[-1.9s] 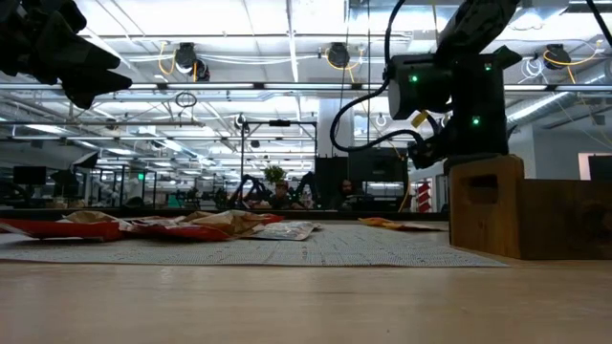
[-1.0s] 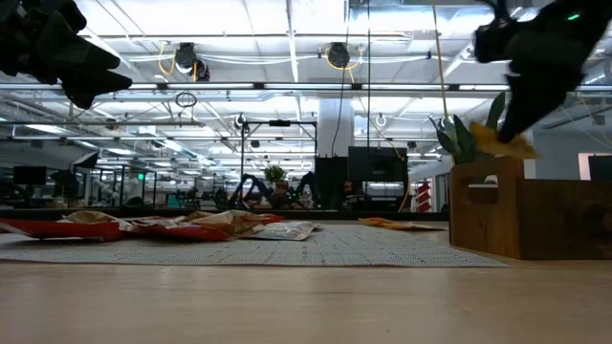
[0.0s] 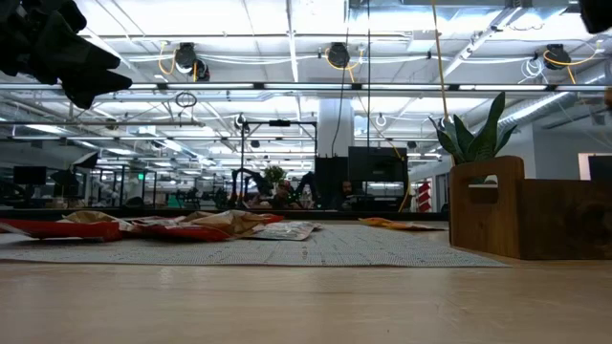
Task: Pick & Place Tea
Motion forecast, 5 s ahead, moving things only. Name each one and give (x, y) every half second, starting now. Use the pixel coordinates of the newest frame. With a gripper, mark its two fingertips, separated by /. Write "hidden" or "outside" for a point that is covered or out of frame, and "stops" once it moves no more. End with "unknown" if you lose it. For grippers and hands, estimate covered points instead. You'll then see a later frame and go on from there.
yellow tea packet: hidden hidden hidden hidden hidden hidden (610, 145) (610, 164) (610, 178) stops
robot's right gripper: outside outside outside outside outside outside outside outside outside (574, 118)/(573, 118) outside

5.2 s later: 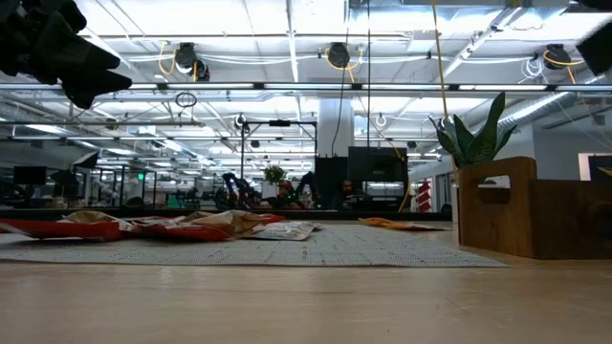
wooden box with handles: (560, 213) (559, 213) (557, 212) (557, 212) (558, 212) (558, 212) (558, 212) (558, 212) (558, 212) (549, 213) (543, 214)
robot's right gripper: outside outside outside outside (609, 168)/(609, 168) (552, 152)/(552, 152) (562, 160)/(562, 160) outside outside outside outside

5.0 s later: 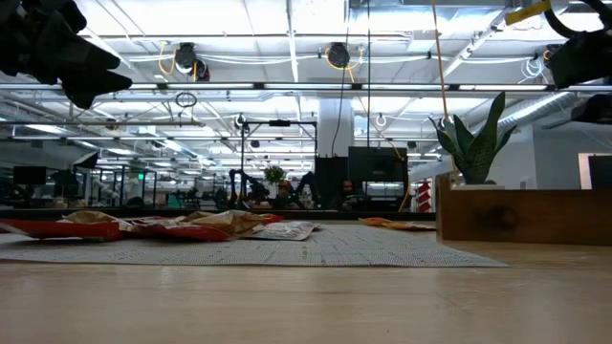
yellow tea packet: hidden hidden hidden hidden hidden hidden hidden (605, 174) (601, 189) (603, 197) (604, 194)
robot's right gripper: outside outside outside outside outside outside outside (605, 154)/(605, 154) (596, 182)/(596, 182) (591, 185)/(591, 185) (571, 156)/(571, 156)

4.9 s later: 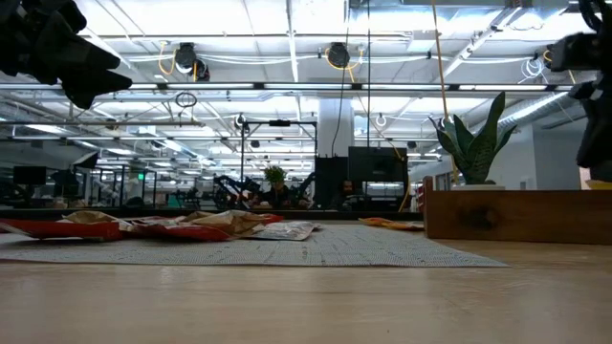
wooden box with handles: (533, 213) (533, 213) (533, 213) (533, 213) (532, 213) (538, 213) (540, 213) (540, 213) (541, 213) (546, 214) (548, 214)
yellow tea packet: (604, 194) (604, 194) (604, 194) (604, 194) (609, 192) (609, 186) (609, 183) stops
robot's right gripper: (577, 163)/(577, 163) (499, 97)/(499, 97) (579, 131)/(579, 131) outside outside outside outside (542, 163)/(542, 163) (468, 195)/(468, 195) (476, 197)/(476, 197) (504, 184)/(503, 183)

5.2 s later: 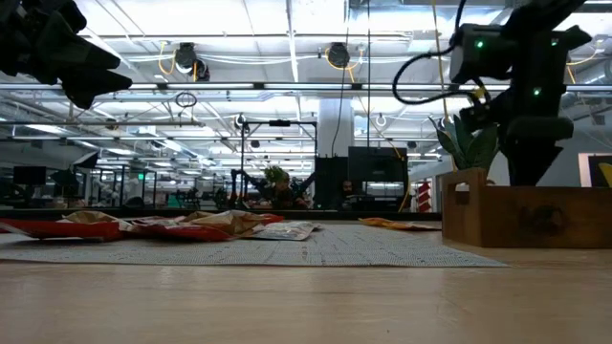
yellow tea packet: hidden hidden hidden (513, 150) (538, 150) (570, 150) (602, 150) hidden hidden hidden hidden
robot's right gripper: (516, 198)/(513, 195) (516, 229)/(515, 222) (526, 237)/(526, 235) (500, 178)/(500, 178) (572, 118)/(572, 117) outside outside outside outside outside outside

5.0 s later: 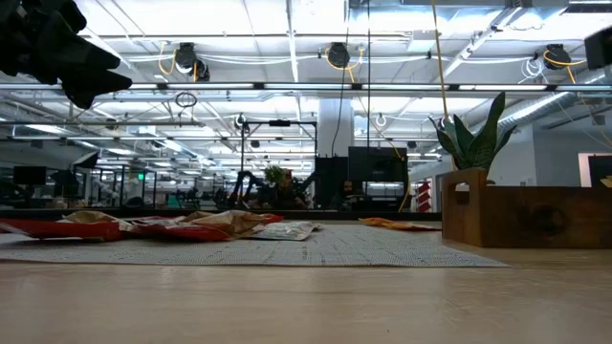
yellow tea packet: (610, 189) (610, 187) (610, 181) (599, 185) (595, 186) stops
orange tea packet: (392, 224) (392, 224) (392, 224) (392, 224) (392, 224) (392, 224) (392, 224) (392, 224) (392, 224) (397, 225) (416, 225)
robot's right gripper: outside outside outside outside outside (583, 172)/(583, 172) (439, 145)/(439, 145) (364, 155)/(365, 150) (355, 203)/(359, 200) (368, 222)/(370, 220) (417, 205)/(418, 204)

